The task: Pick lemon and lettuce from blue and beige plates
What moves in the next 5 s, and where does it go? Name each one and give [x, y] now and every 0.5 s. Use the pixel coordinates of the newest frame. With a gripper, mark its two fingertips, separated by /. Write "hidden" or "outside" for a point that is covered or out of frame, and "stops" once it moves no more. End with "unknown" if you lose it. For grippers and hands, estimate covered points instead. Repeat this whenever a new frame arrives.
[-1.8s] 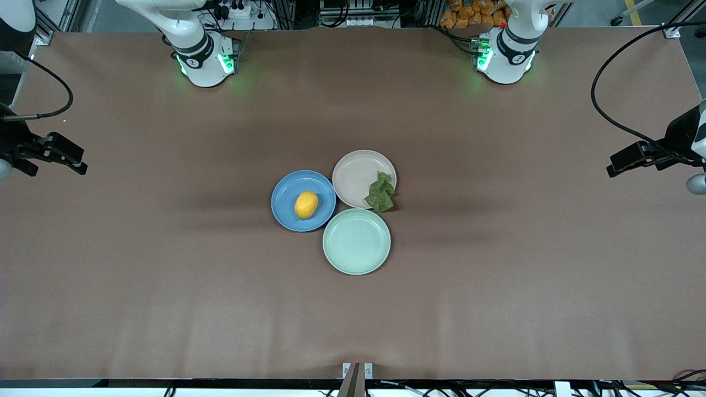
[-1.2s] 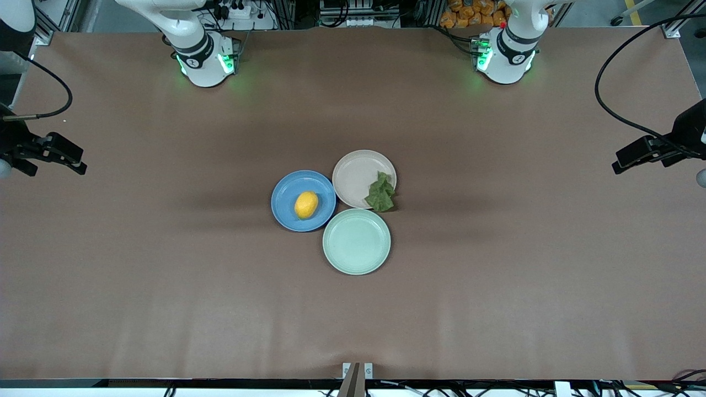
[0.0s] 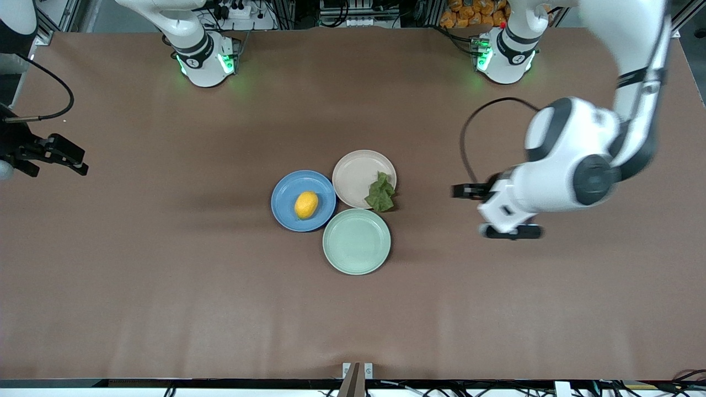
yellow lemon: [307, 205] [307, 205] [307, 205] [307, 205] [307, 205] [307, 205] [307, 205] [306, 205] [303, 206] [299, 206] [263, 213]
green lettuce leaf: [381, 193] [381, 193] [381, 193] [381, 193] [382, 194] [394, 199] [439, 212] [486, 225] [489, 235] [492, 245] [492, 250]
robot's left gripper: [457, 194]/[491, 195] [404, 195]/[434, 197] [381, 196]/[409, 197] [375, 199]/[401, 197] [380, 199]/[391, 198] [385, 201]/[386, 201] [444, 213]/[445, 213] [504, 227]/[504, 227] [514, 229]/[515, 228] [507, 229]/[513, 227] [516, 238]/[541, 229]
robot's right gripper: [40, 173]/[85, 172] [43, 174]/[87, 173] [85, 183]/[126, 185] [170, 200]/[206, 207] [188, 206]/[223, 214] [223, 205]/[257, 215] [267, 207]/[298, 216] [291, 203]/[319, 212] [287, 201]/[315, 208] [294, 205]/[312, 210] [262, 206]/[283, 211]

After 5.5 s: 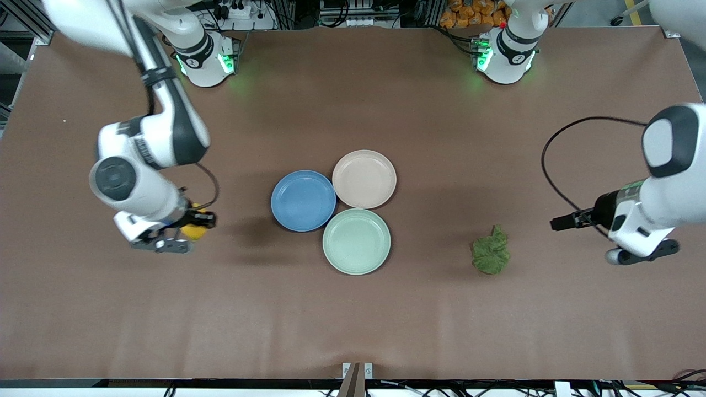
yellow lemon: [194, 225] [183, 235] [178, 242] stops
robot's left gripper: [552, 227]/[585, 219] [582, 209]/[620, 201] [598, 184]/[639, 175] [638, 171]/[680, 160] [624, 157]/[667, 147] [624, 153]/[667, 143] [627, 151]/[670, 142] [630, 148]/[675, 138] [634, 145]/[678, 135] [640, 147]/[683, 136] [641, 149]/[686, 140]
robot's right gripper: [189, 222]/[211, 224] [163, 232]/[183, 235] [172, 243]/[191, 246] [164, 244]/[191, 248] [132, 240]/[163, 246] [92, 213]/[129, 220] [54, 180]/[98, 184] [47, 162]/[92, 165] [53, 153]/[97, 154] stops

